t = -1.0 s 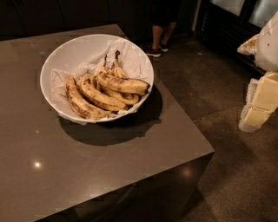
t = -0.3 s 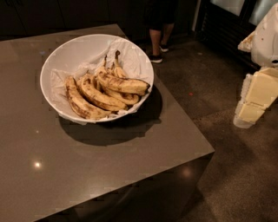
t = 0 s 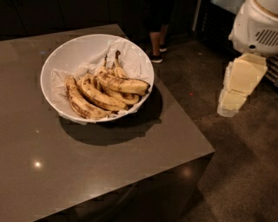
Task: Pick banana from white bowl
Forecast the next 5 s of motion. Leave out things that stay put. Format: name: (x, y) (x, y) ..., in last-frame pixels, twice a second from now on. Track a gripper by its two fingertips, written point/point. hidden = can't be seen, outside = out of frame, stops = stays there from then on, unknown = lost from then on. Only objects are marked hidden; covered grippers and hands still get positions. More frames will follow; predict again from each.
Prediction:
white robot gripper with cream fingers: (226, 114)/(230, 85) (198, 102)/(201, 73) (181, 101)/(183, 73) (159, 104)/(161, 75) (147, 98)/(148, 70) (132, 92)/(134, 66) (122, 91)/(125, 66) (119, 91)/(122, 67) (117, 90)/(120, 68) (114, 94)/(117, 72) (113, 94)/(117, 73)

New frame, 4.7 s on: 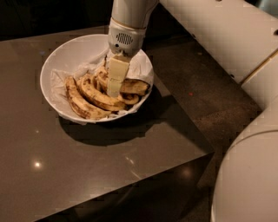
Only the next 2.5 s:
brown-spotted yellow banana: (120, 82) (119, 80) (118, 78) (119, 75) (123, 70) (136, 77)
white robot gripper with cream fingers: (113, 95)/(116, 73) (113, 93)/(117, 74) (113, 90)/(117, 74) (116, 87)/(119, 72) (124, 83)/(125, 65) (140, 94)/(136, 71)

